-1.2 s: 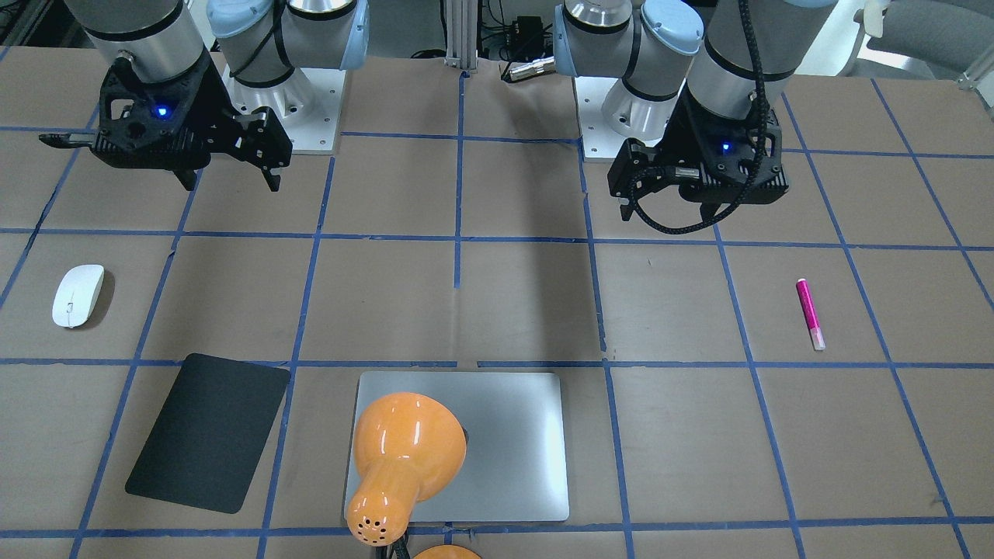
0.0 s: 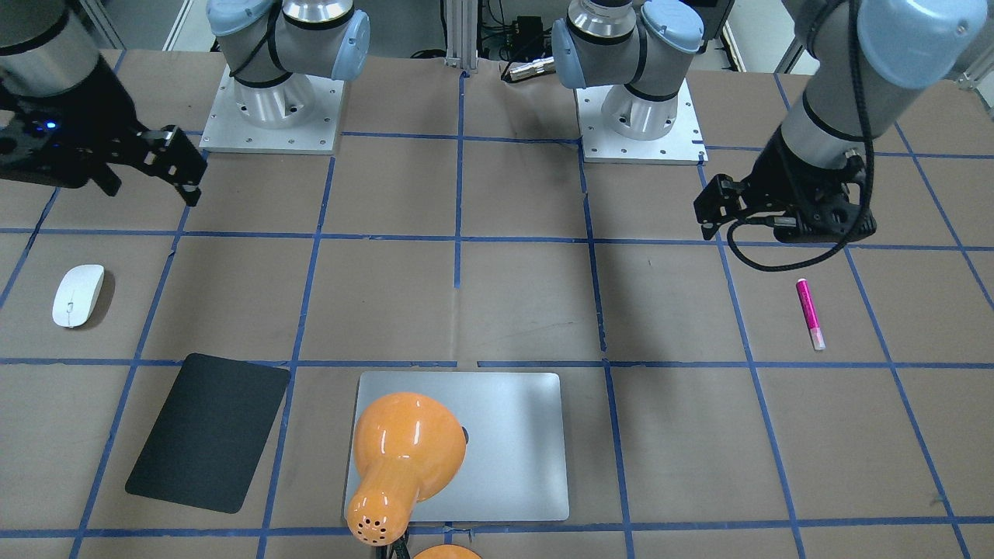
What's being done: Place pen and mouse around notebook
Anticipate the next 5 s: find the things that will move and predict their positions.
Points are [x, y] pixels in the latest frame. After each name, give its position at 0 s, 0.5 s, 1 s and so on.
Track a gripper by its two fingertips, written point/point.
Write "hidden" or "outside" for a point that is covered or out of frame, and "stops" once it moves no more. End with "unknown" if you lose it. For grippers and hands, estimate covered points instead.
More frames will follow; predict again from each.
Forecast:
pink pen: [809, 314] [809, 314] [809, 314] [805, 313] [790, 311] [774, 308] [694, 307] [600, 306] [533, 304] [466, 303] [461, 303]
white computer mouse: [78, 295] [78, 295] [78, 295] [78, 295] [78, 295] [78, 295] [78, 295] [78, 295] [78, 295] [78, 295] [86, 321]
robot's left gripper: [773, 233]/[707, 235] [816, 286]/[757, 283] [833, 304]/[781, 297] [828, 308]/[786, 304] [806, 308]/[797, 308] [781, 299]/[773, 300] [702, 302]/[695, 305] [594, 300]/[588, 306] [495, 290]/[493, 298] [455, 296]/[454, 305] [458, 289]/[454, 321]
robot's right gripper: [195, 203]/[121, 193] [78, 223]/[6, 218] [49, 271]/outside [76, 286]/[14, 294] [88, 299]/[31, 303] [95, 298]/[40, 299] [103, 292]/[49, 293] [113, 290]/[60, 292] [112, 292]/[65, 293] [104, 293]/[70, 294] [86, 297]/[49, 298]

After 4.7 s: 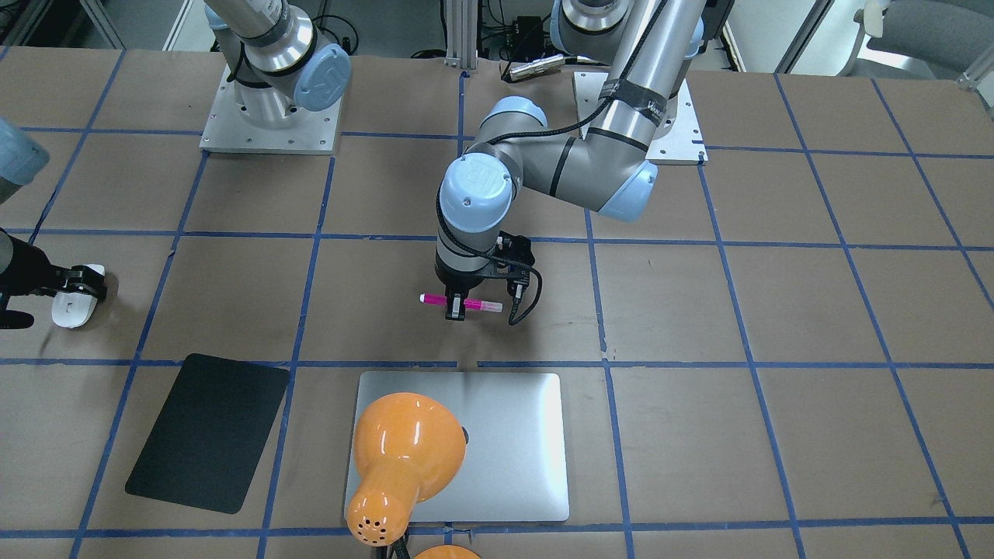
white computer mouse: [78, 295] [91, 335] [104, 375] [118, 415] [153, 431] [188, 446] [194, 445] [199, 444] stops
robot's left gripper: [454, 298]/[453, 308] [466, 282]/[456, 328] [530, 262]/[496, 303] [600, 223]/[545, 245] [652, 209]/[584, 213] [658, 213]/[588, 214] stops
robot's right gripper: [102, 293]/[68, 294] [73, 303]/[35, 304] [89, 345]/[47, 345] [146, 412]/[105, 407] [200, 447]/[163, 437] [216, 446]/[181, 437] [223, 442]/[186, 433] [230, 440]/[178, 431] [211, 394]/[148, 382] [226, 276]/[153, 265] [249, 218]/[177, 205]

